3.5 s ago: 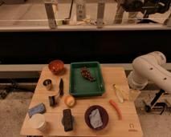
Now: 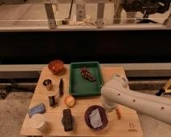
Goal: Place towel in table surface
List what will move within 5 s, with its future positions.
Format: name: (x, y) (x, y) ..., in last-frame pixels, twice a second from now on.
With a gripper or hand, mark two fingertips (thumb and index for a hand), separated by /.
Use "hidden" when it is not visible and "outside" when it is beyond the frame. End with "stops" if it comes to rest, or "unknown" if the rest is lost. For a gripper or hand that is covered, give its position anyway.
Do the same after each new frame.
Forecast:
light blue-gray towel: (96, 119) (96, 119) (96, 119) (96, 119) (96, 119) (95, 118) (93, 117) (91, 114) (97, 110) (114, 108) (126, 114)
robot's right gripper: (110, 118)/(100, 98) (106, 121)/(95, 103) (105, 121)/(94, 102) (101, 120)/(91, 105) (100, 119)/(91, 105) (101, 120)/(92, 106) (97, 117)/(93, 112) (94, 111)/(93, 110) (100, 106)/(99, 104) (120, 106)/(119, 104) (130, 113)/(129, 111)

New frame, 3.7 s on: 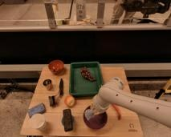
light blue-gray towel: (90, 114) (104, 108) (120, 111) (126, 117) (127, 122) (129, 124) stops
human hand: outside outside outside outside outside (71, 16)/(68, 16) (66, 20)/(62, 18) (68, 18)/(64, 17) (71, 19)/(68, 20) (72, 20)/(69, 21) (78, 18)/(75, 18)
robot's right gripper: (94, 109)/(93, 108) (108, 105)/(107, 103) (127, 107)/(127, 106) (131, 116)/(129, 113) (137, 124)/(122, 111) (139, 126)/(122, 110) (139, 124)/(123, 107) stops

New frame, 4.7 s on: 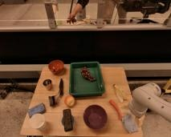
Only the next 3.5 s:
human hand: (73, 20)/(69, 21) (82, 16)/(79, 17) (91, 11)/(88, 13) outside outside outside outside outside

